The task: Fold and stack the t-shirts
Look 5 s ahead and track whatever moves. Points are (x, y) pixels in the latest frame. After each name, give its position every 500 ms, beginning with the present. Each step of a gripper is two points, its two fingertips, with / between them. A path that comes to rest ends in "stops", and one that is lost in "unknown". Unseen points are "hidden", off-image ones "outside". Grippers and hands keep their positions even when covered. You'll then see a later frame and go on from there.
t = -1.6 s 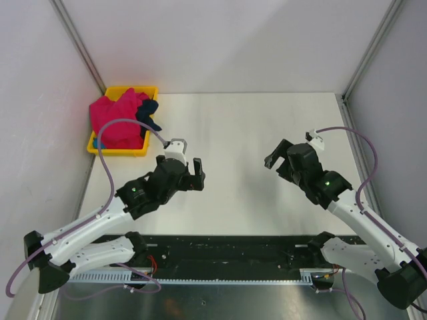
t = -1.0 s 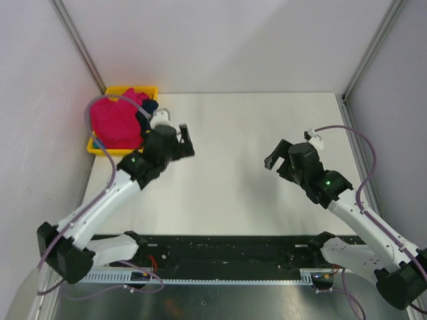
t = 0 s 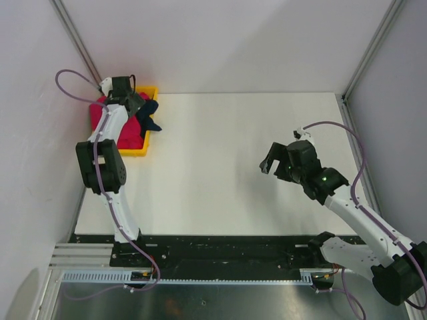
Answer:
red t-shirt: (119, 120) (120, 119) (121, 117) (125, 105) (172, 94) (236, 141) (235, 148) (233, 150) stops
robot's left gripper: (123, 119)/(137, 105) (126, 108)/(126, 108) (118, 96)/(118, 96) (117, 70)/(117, 70) (164, 35)/(164, 35) (216, 89)/(235, 88) (196, 147)/(217, 145) (182, 185)/(204, 186) (180, 188)/(202, 188) (182, 188)/(204, 188) (185, 189)/(206, 189)
robot's right gripper: (262, 165)/(283, 171) (262, 169)/(283, 175) (260, 170)/(281, 176) (259, 167)/(279, 173) (268, 156)/(288, 164) (275, 155)/(295, 164) (264, 174)/(284, 180) (252, 177)/(271, 181) (248, 178)/(265, 180) (245, 177)/(262, 173) (250, 168)/(252, 168)

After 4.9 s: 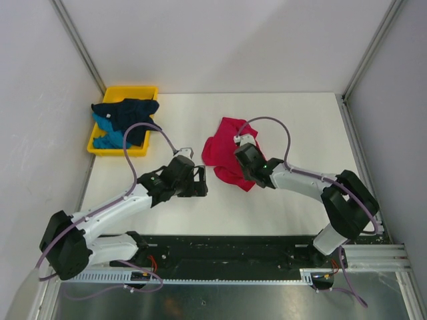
red t-shirt: (232, 151) (253, 149) (273, 146) (273, 135) (274, 132) (286, 134) (285, 134) (284, 135) (275, 135) (253, 132) (246, 108)
robot's left gripper: (184, 189)/(206, 189) (205, 182)/(223, 181) (231, 172)/(243, 171) (212, 172)/(225, 169) (224, 183)/(237, 182) (268, 184)/(280, 184) (282, 182)/(295, 182) (281, 177)/(286, 177) (254, 175)/(254, 175) (189, 136)/(189, 136) (166, 82)/(166, 82)
robot's right gripper: (248, 171)/(253, 170) (284, 136)/(284, 136) (291, 125)/(291, 125) (252, 76)/(252, 76) (301, 78)/(301, 78) (303, 80)/(303, 80) (298, 86)/(298, 86) (293, 88)/(293, 88) (294, 87)/(294, 87) (311, 76)/(311, 76) (342, 51)/(342, 51)

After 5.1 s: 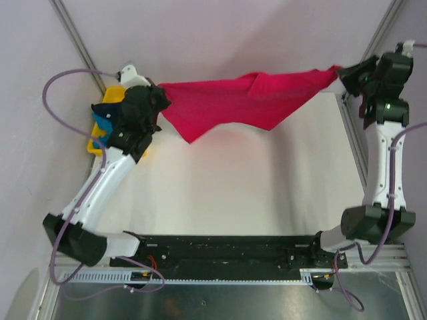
red t-shirt: (244, 101) (242, 129) (242, 155) (242, 155) (242, 155) (242, 155) (242, 155) (242, 155) (242, 155) (242, 161) (241, 168)
robot's left gripper: (162, 88)/(162, 88) (161, 199)/(175, 192) (155, 192)/(166, 185) (155, 174)/(162, 169) (149, 177)/(155, 171) (153, 181)/(158, 174) (155, 175)/(155, 175) (153, 170)/(153, 170) (152, 169)/(152, 169) (150, 176)/(150, 176) (149, 198)/(149, 198)
robot's right gripper: (340, 71)/(340, 71) (299, 169)/(309, 183) (290, 195)/(300, 205) (291, 198)/(302, 208) (292, 198)/(302, 208) (292, 199)/(302, 209) (291, 199)/(301, 208) (289, 202)/(297, 209) (292, 202)/(295, 205) (309, 204)/(309, 204) (308, 216)/(308, 216)

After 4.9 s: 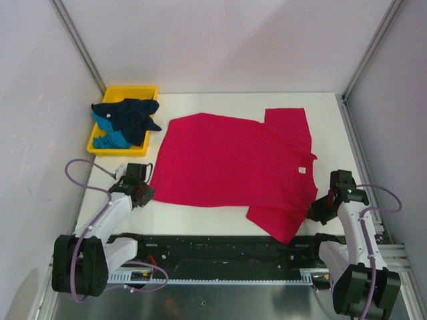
robot's left gripper: (149, 197)/(149, 197) (148, 203)/(148, 203) (141, 203)/(141, 203) (149, 190)/(149, 190) (154, 176)/(154, 176) (153, 173)/(153, 173) (152, 171)/(152, 171) (152, 169)/(154, 168) (145, 167)/(158, 158) (150, 178)/(162, 169) (150, 178)/(162, 169)
robot's right gripper: (308, 217)/(308, 217) (309, 212)/(309, 212) (305, 207)/(305, 207) (307, 204)/(307, 204) (307, 191)/(307, 191) (309, 187)/(309, 187) (311, 183)/(311, 183) (310, 182)/(311, 183) (297, 181)/(308, 190) (294, 210)/(303, 218) (294, 220)/(296, 222)

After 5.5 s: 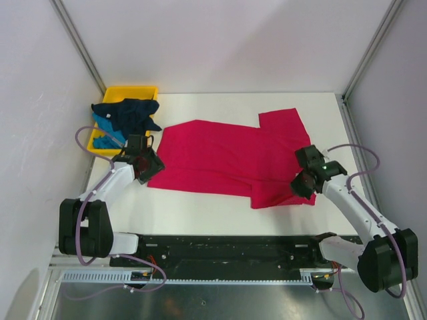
robot's left gripper: (150, 178)/(162, 169) (151, 177)/(163, 169) (152, 178)/(164, 169) (152, 178)/(164, 169) (152, 178)/(164, 169) (153, 177)/(164, 168) (155, 178)/(166, 169) (156, 181)/(167, 172) stops
robot's right gripper: (294, 193)/(294, 193) (292, 179)/(292, 179) (297, 211)/(302, 216) (295, 216)/(301, 222) (295, 216)/(296, 216) (290, 183)/(290, 183) (288, 160)/(288, 160) (289, 148)/(289, 148) (287, 148)/(287, 148) (286, 148)/(291, 153) (304, 171)/(308, 177)

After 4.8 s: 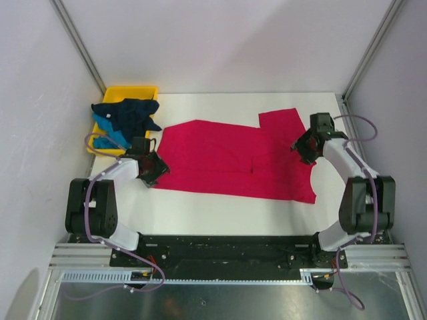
red t-shirt: (240, 159) (240, 159) (240, 159) (240, 159) (240, 159) (240, 159) (242, 158) (242, 159) (242, 159) (242, 163) (240, 169)
robot's left gripper: (158, 182)/(168, 173) (160, 181)/(170, 172) (160, 180)/(170, 171) (160, 180)/(171, 170) (161, 180)/(171, 170) (161, 179)/(171, 170) (161, 179)/(171, 170) (146, 184)/(156, 175) (154, 172)/(163, 164) (158, 183)/(167, 175) (154, 199)/(162, 189)
robot's right gripper: (293, 152)/(301, 160) (307, 199)/(311, 205) (309, 201)/(312, 207) (312, 196)/(315, 203) (311, 199)/(314, 206) (314, 201)/(314, 201) (322, 194)/(325, 197) (313, 185)/(320, 194) (285, 177)/(291, 184) (286, 183)/(291, 189) (292, 201)/(298, 208)

